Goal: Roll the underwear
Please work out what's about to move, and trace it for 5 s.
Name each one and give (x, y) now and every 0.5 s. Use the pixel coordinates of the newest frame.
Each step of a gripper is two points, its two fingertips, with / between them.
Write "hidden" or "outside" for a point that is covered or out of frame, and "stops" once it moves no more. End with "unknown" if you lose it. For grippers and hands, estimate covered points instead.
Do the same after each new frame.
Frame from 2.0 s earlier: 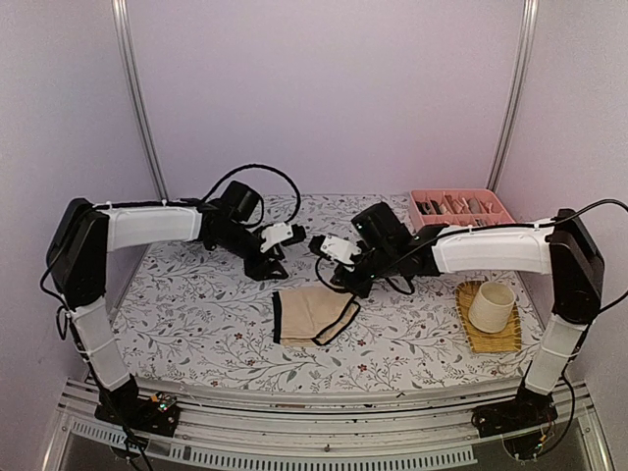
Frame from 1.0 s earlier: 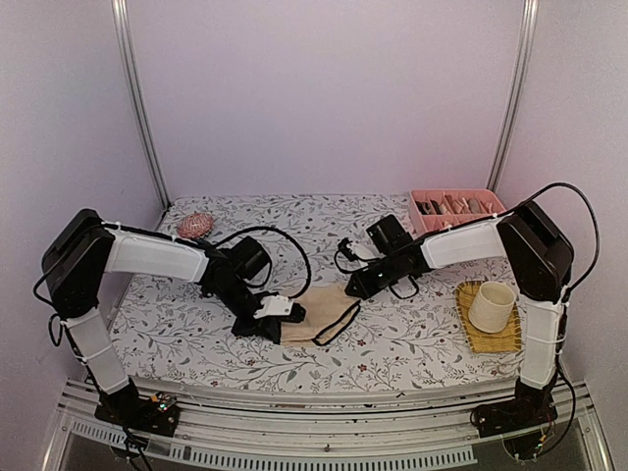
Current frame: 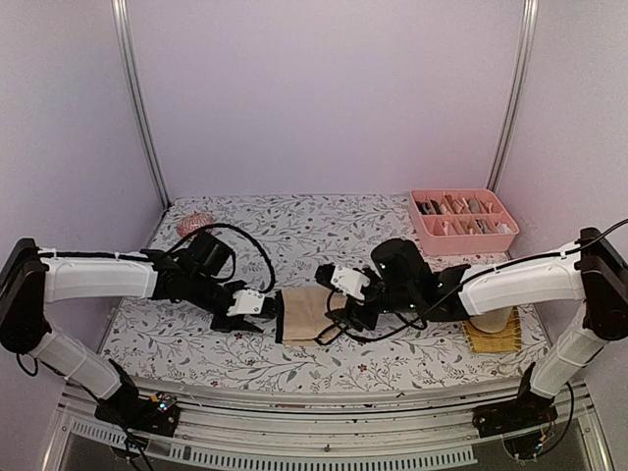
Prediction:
robot's left gripper: (266, 316)/(261, 331) (265, 322)/(261, 337) (264, 322)/(260, 337) (263, 319)/(259, 334) (262, 313)/(259, 325) (260, 325)/(255, 341) (265, 312)/(261, 330) (270, 299)/(268, 316) (277, 291)/(276, 304) (281, 291)/(281, 298) (278, 291)/(278, 297)
robot's right gripper: (328, 314)/(337, 288) (318, 357)/(315, 328) (314, 344)/(312, 327) (311, 340)/(311, 338) (309, 349)/(309, 348) (307, 322)/(307, 321) (308, 308)/(308, 307) (311, 300)/(311, 299) (307, 298)/(307, 297) (308, 299)/(308, 298) (308, 300)/(312, 286)

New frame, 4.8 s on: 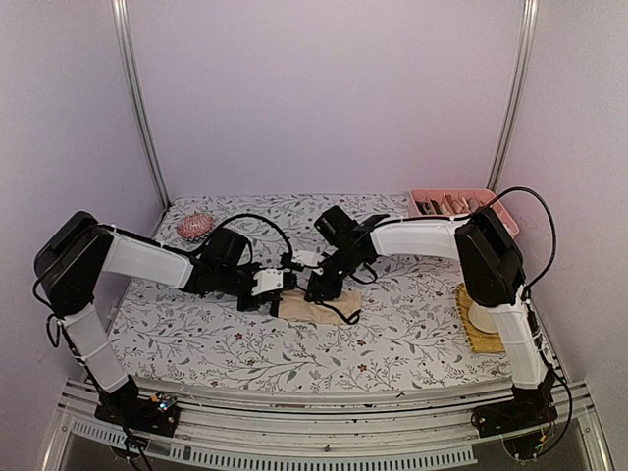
robot's left gripper: (280, 292)/(280, 299) (277, 282)/(277, 287) (279, 280)/(279, 280) (287, 300)/(287, 300) (285, 301)/(285, 301) (283, 300)/(283, 301) (279, 269)/(282, 279) (291, 284)/(291, 287) (285, 301)/(285, 302) (281, 283)/(286, 298) (274, 253)/(283, 279)
robot's right gripper: (307, 300)/(310, 290) (315, 291)/(324, 272) (312, 274)/(312, 273) (307, 297)/(307, 296) (311, 298)/(311, 297) (317, 291)/(317, 290) (317, 279)/(318, 278) (322, 305)/(323, 305) (327, 317)/(328, 317) (328, 306)/(330, 304) (335, 284)/(351, 273)

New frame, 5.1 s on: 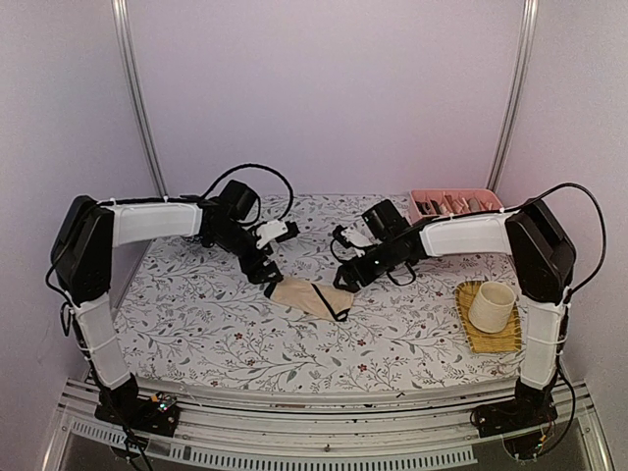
beige underwear with black trim: (310, 298) (310, 299) (308, 304) (303, 312) (306, 311) (306, 311) (306, 311) (306, 310) (305, 309) (305, 306) (305, 303)
robot's left gripper: (271, 254)/(281, 280) (259, 265)/(270, 292) (250, 256)/(263, 284) (245, 260)/(257, 289) (271, 251)/(282, 280) (256, 237)/(268, 266) (266, 268)/(270, 306) (267, 267)/(272, 306) (265, 278)/(267, 318) (268, 299)/(265, 336) (282, 315)/(277, 346)
robot's right gripper: (336, 285)/(357, 271) (346, 290)/(372, 270) (335, 316)/(360, 292) (336, 295)/(366, 270) (358, 278)/(390, 254) (337, 328)/(351, 287) (325, 355)/(319, 322) (312, 346)/(306, 326) (307, 340)/(307, 339) (306, 327)/(306, 326) (306, 327)/(306, 326)

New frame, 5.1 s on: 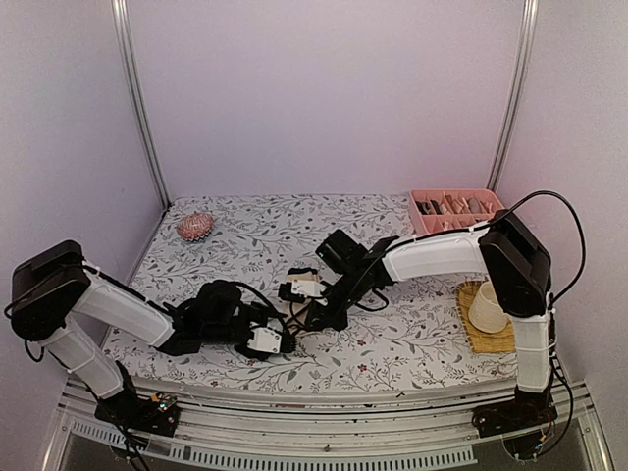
beige underwear with black trim: (305, 303) (306, 304) (309, 306) (314, 309) (317, 309) (318, 303) (318, 300) (318, 299) (317, 298) (314, 299) (311, 300)
robot's left gripper: (286, 317)/(281, 345) (293, 320)/(290, 340) (298, 327)/(298, 333) (309, 340)/(309, 340) (312, 343)/(312, 343) (308, 330)/(308, 330) (306, 330)/(306, 330) (303, 329)/(303, 329) (300, 324)/(300, 329) (294, 299)/(294, 316) (298, 323)/(295, 338)
robot's right gripper: (307, 328)/(307, 327) (307, 327)/(307, 326) (308, 327)/(308, 326) (329, 340)/(330, 334) (346, 357)/(349, 329) (333, 353)/(333, 327) (324, 342)/(324, 318) (318, 327)/(319, 316) (317, 326)/(317, 325) (316, 322)/(316, 321) (313, 321)/(313, 321)

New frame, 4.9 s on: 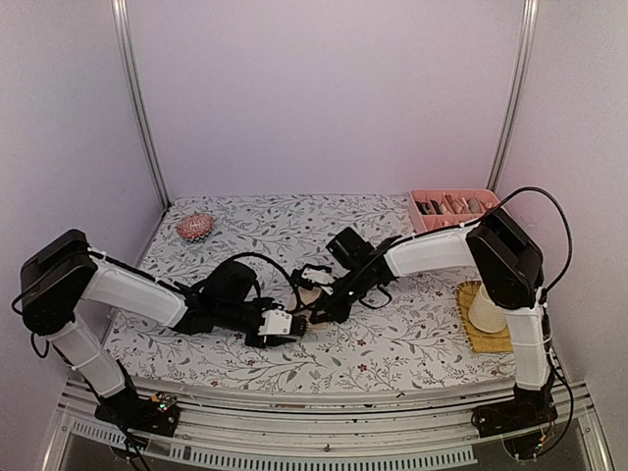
beige underwear with black trim: (311, 300) (310, 301) (310, 301) (311, 301) (314, 301) (318, 301) (320, 294) (318, 287) stops
robot's left gripper: (297, 321)/(294, 339) (297, 319)/(294, 332) (300, 322)/(296, 334) (302, 323)/(300, 326) (309, 328)/(308, 328) (314, 324)/(314, 325) (315, 315)/(315, 315) (311, 306)/(311, 307) stops
robot's right gripper: (313, 321)/(313, 320) (314, 323)/(314, 323) (314, 323)/(314, 322) (314, 324)/(315, 323) (324, 328)/(330, 316) (352, 333)/(358, 305) (335, 348)/(334, 325) (323, 342)/(320, 322) (323, 321)/(321, 306) (320, 312)/(320, 302) (319, 307)/(319, 303)

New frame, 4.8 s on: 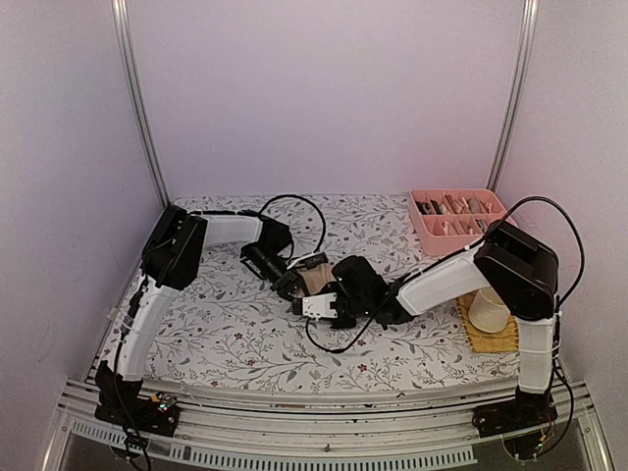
beige underwear with black trim: (316, 287) (315, 286) (314, 289) (308, 299) (312, 310) (322, 320) (328, 326) (330, 327) (330, 327) (332, 326) (336, 322)
robot's left gripper: (310, 308)/(310, 308) (309, 303)/(308, 306) (299, 271)/(294, 284) (275, 281)/(271, 300) (283, 311)/(279, 331) (304, 330)/(299, 348) (312, 339)/(307, 353) (311, 346)/(311, 347) (315, 335)/(311, 351) (316, 343)/(315, 346) (321, 342)/(321, 343)
robot's right gripper: (320, 309)/(320, 301) (318, 308)/(318, 305) (316, 313)/(316, 311) (311, 322)/(312, 321) (311, 333)/(312, 332) (317, 339)/(317, 339) (327, 348)/(328, 347) (328, 346)/(329, 346) (328, 345)/(329, 345) (329, 345)/(330, 344) (335, 332)/(341, 326)

